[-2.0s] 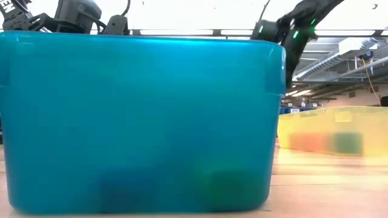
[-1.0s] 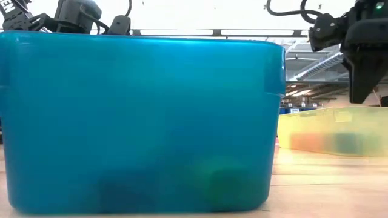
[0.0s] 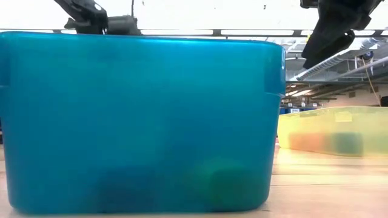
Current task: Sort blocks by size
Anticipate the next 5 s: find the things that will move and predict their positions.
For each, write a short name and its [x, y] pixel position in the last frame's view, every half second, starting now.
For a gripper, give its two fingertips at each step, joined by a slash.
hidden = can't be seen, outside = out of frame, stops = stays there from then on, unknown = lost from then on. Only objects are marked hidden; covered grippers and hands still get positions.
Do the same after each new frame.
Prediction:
yellow-orange block: hidden hidden hidden hidden hidden hidden hidden hidden [298, 106] [306, 124] [306, 124]
left gripper: [112, 115]/[97, 112] [115, 127]/[99, 124] [118, 139]/[100, 137] [118, 140]/[103, 138] [109, 144]/[100, 140] [111, 135]/[102, 132] [146, 117]/[138, 116] [239, 94]/[232, 97] [309, 93]/[296, 100] [290, 87]/[272, 101] [215, 72]/[196, 82]
right gripper: [305, 68]/[302, 56] [301, 68]/[299, 58] [297, 69]/[296, 59] [296, 68]/[295, 59] [294, 67]/[293, 58] [293, 62]/[292, 56] [292, 60]/[290, 54] outside outside outside outside

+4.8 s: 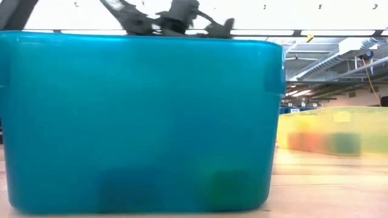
pink-red block: [272, 140] [272, 140] [272, 140] [272, 140] [272, 140] hidden hidden [182, 40] [165, 33] hidden hidden
left gripper: [249, 76]/[230, 88] [164, 67]/[145, 73] [151, 62]/[135, 68] [146, 58]/[133, 64] [145, 58]/[133, 64] [145, 58]/[133, 64] [147, 59]/[133, 65] [149, 61]/[133, 67] [149, 61]/[133, 67] [143, 66]/[128, 70] [125, 82]/[101, 85]
right gripper: outside [244, 44]/[238, 38] [270, 101]/[264, 96] [276, 135]/[268, 131] [274, 145]/[269, 141] [263, 130]/[259, 127] [231, 90]/[228, 86] [184, 45]/[184, 35] [165, 44]/[164, 17] [210, 46]/[208, 21] [253, 40]/[255, 23]

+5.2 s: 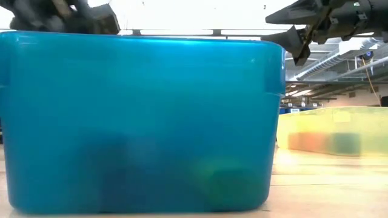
left gripper: [115, 91]/[85, 94] [67, 109]/[30, 112] [59, 128]/[23, 131] [56, 142]/[24, 145] [60, 135]/[37, 138] [65, 108]/[47, 111] [107, 33]/[91, 33] [167, 35]/[147, 41] [184, 16]/[140, 20] outside outside
right gripper: [260, 38]/[265, 20] [259, 38]/[263, 24] [255, 38]/[257, 26] [253, 36]/[255, 24] [254, 31]/[259, 15] [255, 28]/[261, 11] [258, 7]/[270, 0] [258, 18]/[270, 0] outside outside [382, 76]/[387, 70]

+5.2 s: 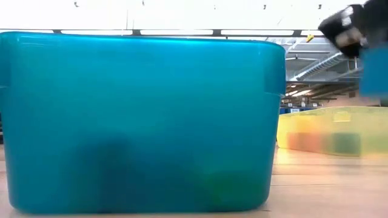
teal plastic bin: [139, 121] [139, 121] [139, 121] [139, 121] [169, 122] [241, 125] [285, 126] stops
large blue block: [378, 71] hidden hidden hidden hidden hidden [240, 27] hidden hidden hidden hidden
left gripper: outside outside outside outside outside outside [258, 29]/[236, 40] [245, 31]/[229, 52] [193, 67]/[184, 72] [159, 113]/[154, 111] [155, 128]/[150, 126]
right gripper: [382, 76]/[387, 70] [348, 85]/[347, 80] [312, 66]/[309, 63] [290, 28]/[288, 27] outside outside outside outside outside outside outside

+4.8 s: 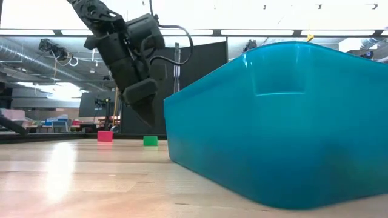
left gripper: [153, 126]/[150, 124] [158, 131]/[150, 130] [163, 135]/[149, 137] [166, 134]/[150, 137] [161, 110]/[152, 111] [146, 97]/[140, 96] [132, 96]/[126, 94] stops
right gripper: outside outside outside [273, 36]/[263, 30] [217, 48]/[201, 35] [175, 79]/[158, 72] [147, 118]/[127, 109] [135, 104]/[129, 101] [155, 120]/[145, 111] [154, 134]/[145, 128] [157, 139]/[147, 134]

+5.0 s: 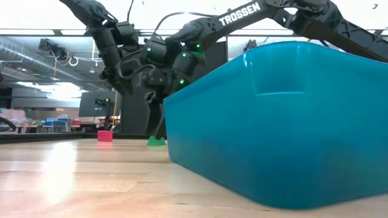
right gripper: [157, 139]/[147, 134] [160, 142]/[150, 138] [162, 145]/[151, 143] [163, 145]/[150, 142] [165, 145]/[150, 141] [166, 145]/[149, 138] [166, 145]/[150, 137] [167, 145]/[155, 140] [165, 146]/[153, 140] [163, 146]/[152, 141] [162, 146]/[151, 142]

